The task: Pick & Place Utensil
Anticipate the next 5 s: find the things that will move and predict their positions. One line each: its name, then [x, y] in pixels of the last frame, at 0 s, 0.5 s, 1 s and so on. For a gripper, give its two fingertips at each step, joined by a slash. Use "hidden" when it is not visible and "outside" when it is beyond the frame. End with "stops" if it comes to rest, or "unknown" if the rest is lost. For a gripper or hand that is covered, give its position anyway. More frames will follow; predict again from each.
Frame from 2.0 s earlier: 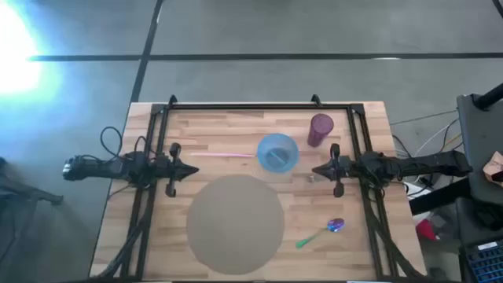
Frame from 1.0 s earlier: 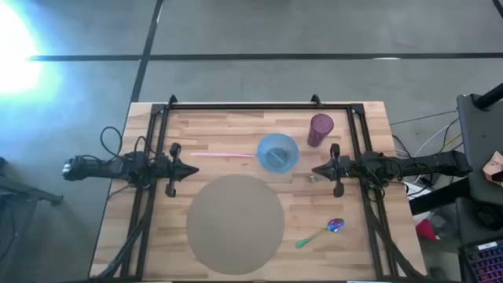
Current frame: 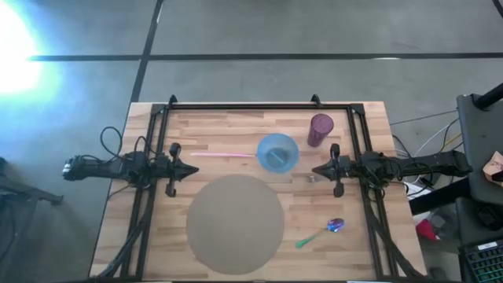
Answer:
robot's right gripper: [312, 170]/[312, 170] [312, 170]/[312, 170] [312, 170]/[312, 170] [315, 165]/[315, 165] [319, 162]/[318, 158] [313, 163]/[312, 153] [303, 166]/[303, 155] [291, 174]/[289, 163] [282, 182]/[279, 172] stops

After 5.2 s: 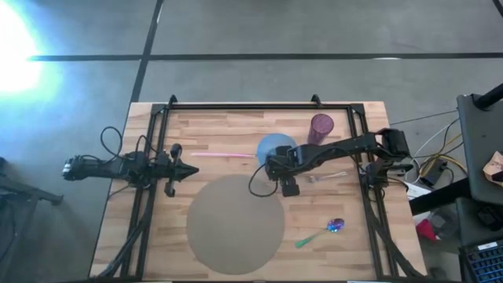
blue bowl: [277, 153] [278, 154] [276, 158] [265, 169] [254, 178] [246, 196] [238, 215] [233, 228] stops
robot's right gripper: [281, 179]/[280, 170] [281, 176]/[281, 175] [282, 178]/[282, 178] [271, 194]/[271, 194] [262, 205]/[262, 205] [256, 213]/[256, 213] [258, 235]/[258, 235] [252, 245]/[252, 245] [253, 242]/[253, 242] [255, 243]/[255, 243] [257, 244]/[253, 241]

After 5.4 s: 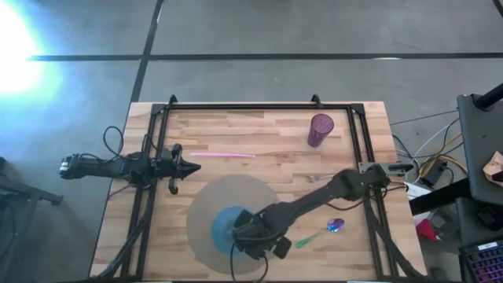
purple cup: [320, 130] [320, 130] [320, 130] [320, 130] [320, 130] [320, 130] [320, 130] [320, 130] [320, 130] [319, 129] [309, 137]
robot's left gripper: [201, 169]/[201, 169] [200, 159]/[201, 165] [197, 152]/[198, 160] stops
robot's right gripper: [262, 242]/[255, 237] [270, 227]/[265, 220] [282, 209]/[279, 203] [289, 165]/[289, 160] [312, 129]/[314, 126] [314, 115]/[319, 110] [310, 124]/[317, 120] [311, 130]/[317, 125] [310, 135]/[316, 130] [315, 134]/[316, 134] [307, 139]/[307, 139]

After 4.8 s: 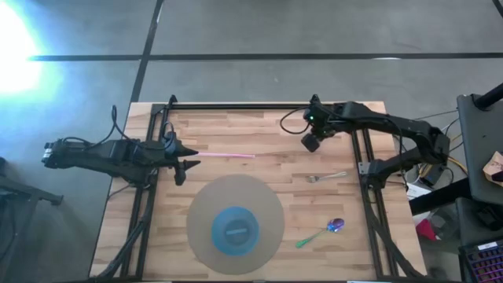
purple cup: [318, 129] [298, 147] [288, 156] [282, 171] [284, 170] [285, 168] [285, 169] stops
robot's right gripper: [314, 133]/[314, 133] [299, 152]/[299, 151] [290, 165]/[290, 165] [286, 187]/[286, 187] [279, 183]/[279, 183] [289, 175]/[289, 175] [285, 180]/[285, 180] [284, 181]/[284, 180] [284, 183]/[284, 183] stops

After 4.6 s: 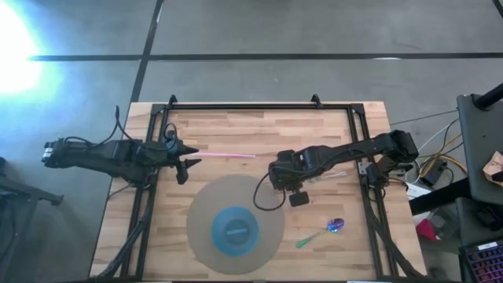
robot's left gripper: [198, 151]/[201, 159] [199, 151]/[201, 159] [202, 151]/[205, 160] [203, 139]/[206, 148] [204, 137]/[205, 146] [204, 141]/[205, 149] [209, 144]/[208, 152] [211, 149]/[210, 155] stops
robot's right gripper: [285, 184]/[284, 182] [285, 187]/[284, 180] [283, 185]/[281, 175] [290, 180]/[287, 171] [301, 172]/[299, 163] [304, 169]/[303, 161] [304, 172]/[303, 164] stops

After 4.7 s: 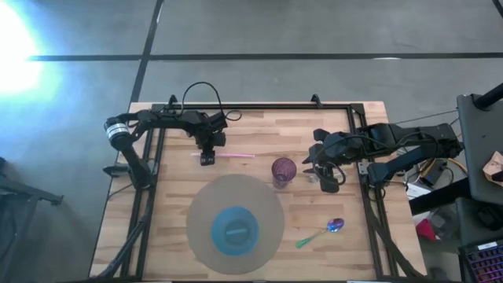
pink straw: [223, 155] [222, 154] [221, 154] [220, 151] [223, 145] [232, 134] [242, 127] [249, 137] [246, 145] [258, 151] [271, 156]
robot's left gripper: [211, 150]/[211, 156] [209, 151]/[210, 158] [208, 155]/[208, 156] [209, 154]/[209, 154] [208, 146]/[208, 147] [214, 134]/[214, 134] [234, 135]/[234, 135] [244, 146]/[244, 146] [243, 153]/[243, 153] [256, 158]/[256, 158] [267, 161]/[267, 161]
robot's right gripper: [304, 171]/[303, 165] [304, 171]/[303, 165] [304, 171]/[303, 165] [304, 170]/[303, 166] [304, 171]/[304, 167] [304, 171]/[304, 167] [303, 171]/[303, 167] [294, 168]/[294, 164] [287, 157]/[287, 149] [282, 150]/[283, 137] [281, 150]/[282, 138]

